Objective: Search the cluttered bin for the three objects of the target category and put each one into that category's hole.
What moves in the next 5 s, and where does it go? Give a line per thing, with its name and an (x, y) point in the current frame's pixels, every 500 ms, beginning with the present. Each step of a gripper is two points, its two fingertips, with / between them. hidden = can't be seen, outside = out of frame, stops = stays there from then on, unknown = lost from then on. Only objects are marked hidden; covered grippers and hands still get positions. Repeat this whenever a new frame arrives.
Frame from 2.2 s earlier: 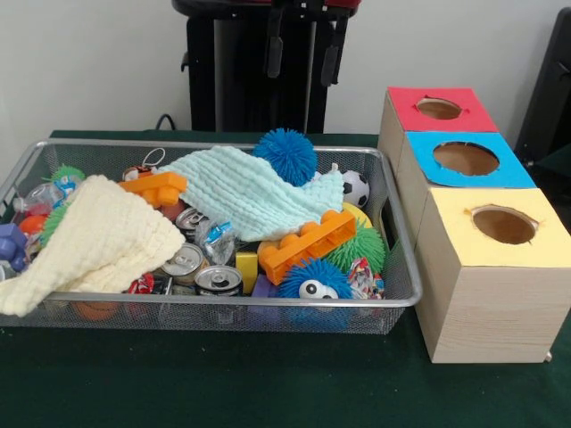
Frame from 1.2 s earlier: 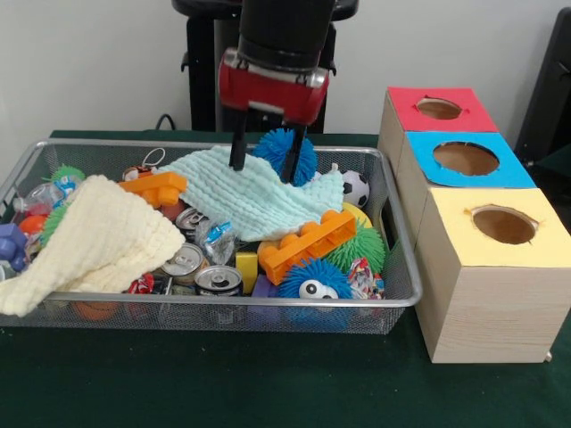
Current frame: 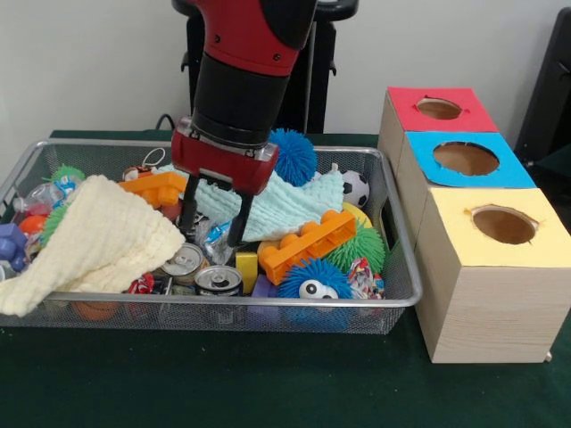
gripper: (220, 241)/(184, 230) (195, 244)/(160, 232) (175, 251)/(141, 239) (195, 252)/(163, 241) (206, 250)/(173, 241) (211, 250)/(179, 241) (212, 250)/(181, 240) (207, 248)/(175, 239) (201, 248)/(170, 238) (201, 246)/(170, 237) (218, 243)/(188, 235)

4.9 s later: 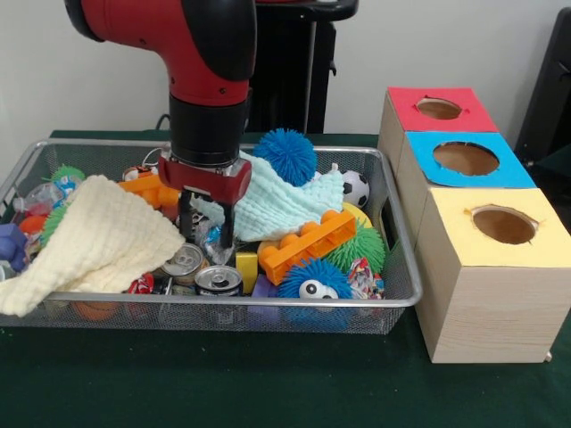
crushed clear plastic bottle with blue label: (214, 242) (227, 235) (227, 234) (217, 243) (227, 211) (255, 134) (304, 75) (341, 67) (382, 74) (418, 95) (431, 126)
light blue cloth: (251, 192) (252, 192) (252, 194) (251, 194) (255, 187) (267, 168) stops
gripper: (214, 244)/(185, 235) (232, 236)/(203, 229) (229, 246)/(200, 239) (216, 257)/(191, 251) (224, 224)/(201, 217) (255, 140)/(230, 134) (301, 87)/(275, 81) (340, 81)/(311, 73) (384, 85)/(356, 77) (416, 112)/(388, 104) (426, 145)/(400, 137)

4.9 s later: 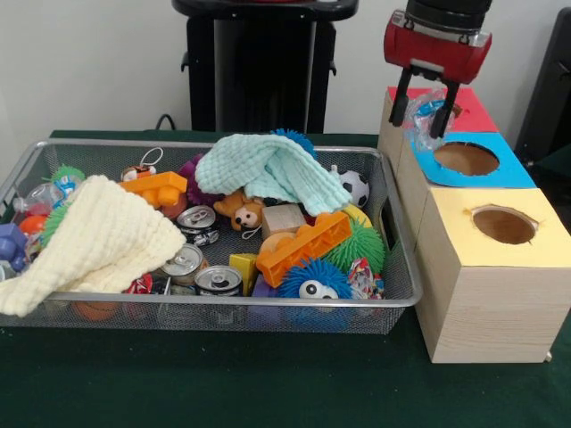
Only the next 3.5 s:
crushed clear plastic bottle with blue label: (429, 120) (439, 147) (468, 149) (492, 139) (492, 135) (466, 139) hidden hidden
gripper: (423, 134)/(397, 126) (434, 159)/(408, 151) (465, 163)/(438, 156) (486, 156)/(459, 149) (489, 149)/(463, 141) (469, 152)/(444, 143) (467, 152)/(434, 141) (474, 122)/(441, 110)

